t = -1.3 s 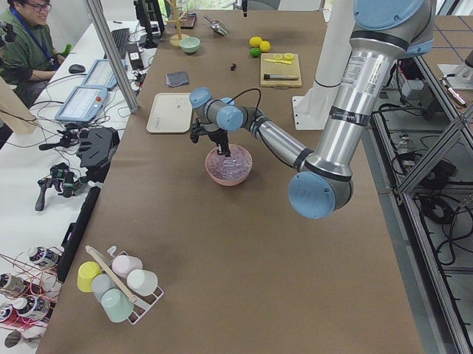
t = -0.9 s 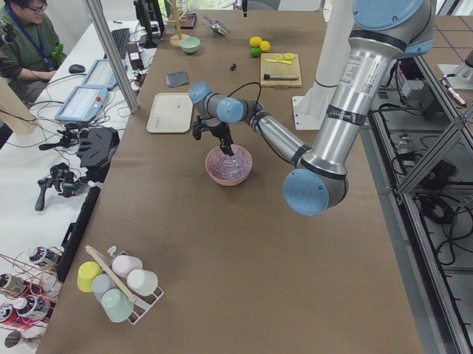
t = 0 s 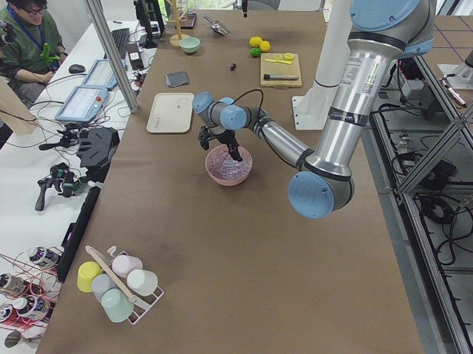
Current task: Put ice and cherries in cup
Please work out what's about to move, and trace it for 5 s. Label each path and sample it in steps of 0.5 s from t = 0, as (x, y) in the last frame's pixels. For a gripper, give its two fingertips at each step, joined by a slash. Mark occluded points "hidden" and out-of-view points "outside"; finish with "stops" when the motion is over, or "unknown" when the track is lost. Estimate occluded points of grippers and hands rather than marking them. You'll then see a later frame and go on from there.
robot's left gripper: (241, 161)/(238, 148) (244, 162)/(241, 150) (244, 162)/(242, 152) (244, 162)/(242, 154) (244, 162)/(243, 155) (248, 162)/(246, 155) (247, 159)/(247, 157) (245, 158)/(245, 158) (240, 160)/(240, 156) (242, 162)/(241, 149) (247, 168)/(244, 154)

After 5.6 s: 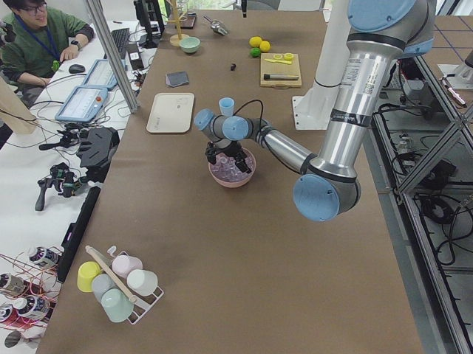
robot's left gripper: (250, 172)/(246, 158) (249, 171)/(245, 157) (246, 168)/(241, 154) (246, 170)/(241, 156) (245, 168)/(240, 154) (235, 164)/(237, 150) (231, 165)/(235, 151) (227, 170)/(233, 156) (228, 177)/(234, 162) (228, 179)/(234, 165) (233, 175)/(236, 165)

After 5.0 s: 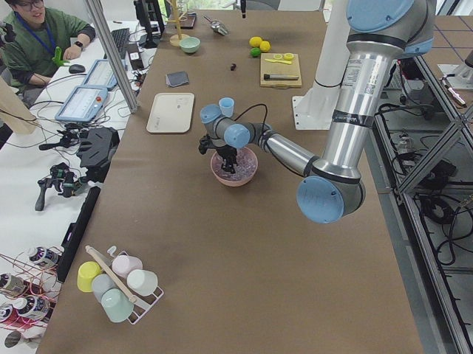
clear ice cube: (232, 172) (233, 167) (233, 162) (233, 149) (232, 134) (231, 119) (232, 111) (229, 107) stops
robot's left gripper: (233, 174)/(236, 165) (234, 171)/(236, 166) (235, 164)/(236, 159) (232, 149)/(233, 144) (233, 132)/(233, 127) (232, 120)/(232, 116) (232, 112)/(231, 108) (228, 106)/(227, 103) (229, 104)/(227, 100) (229, 104)/(228, 99) (229, 105)/(226, 94)

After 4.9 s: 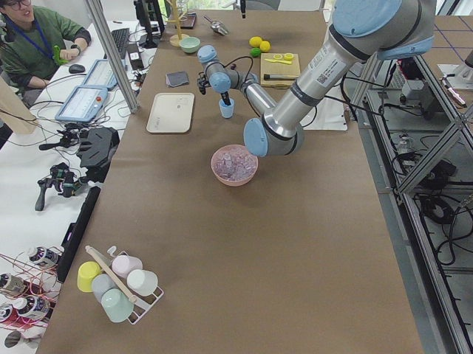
robot's left gripper: (229, 105)/(227, 96) (226, 109)/(223, 95) (206, 130)/(206, 115) (183, 163)/(191, 148) (170, 210)/(183, 192) (165, 254)/(178, 230) (175, 280)/(186, 254) stops
robot's right gripper: (245, 18)/(245, 13) (245, 18)/(245, 13) (245, 18)/(245, 13) (245, 18)/(245, 13) (245, 18)/(245, 13) (245, 18)/(245, 13) (238, 19)/(239, 14) (230, 33)/(232, 26) (233, 56)/(235, 48) (236, 64)/(238, 55) (233, 67)/(234, 59)

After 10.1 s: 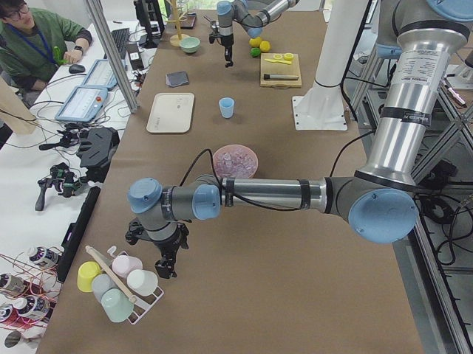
dark red cherries: (229, 65) (226, 66) (227, 70) (230, 76) (231, 83) (229, 92) (228, 96) (227, 99) (225, 102) hidden hidden
robot's left gripper: (174, 276)/(186, 250) (174, 272)/(185, 247) (171, 267)/(182, 242) (168, 263)/(180, 238) (166, 261)/(178, 236) (166, 261)/(178, 236) (165, 260)/(177, 235) (164, 259)/(176, 234) (164, 258)/(175, 233) stops
robot's right gripper: (230, 66)/(231, 65) (227, 67)/(228, 66) (226, 68)/(226, 67) (228, 74)/(229, 74) (232, 84)/(233, 83) (230, 93)/(230, 92) (226, 99)/(227, 98) (225, 100)/(226, 99) (225, 100)/(227, 98) (224, 99)/(228, 94) (219, 89)/(225, 84)

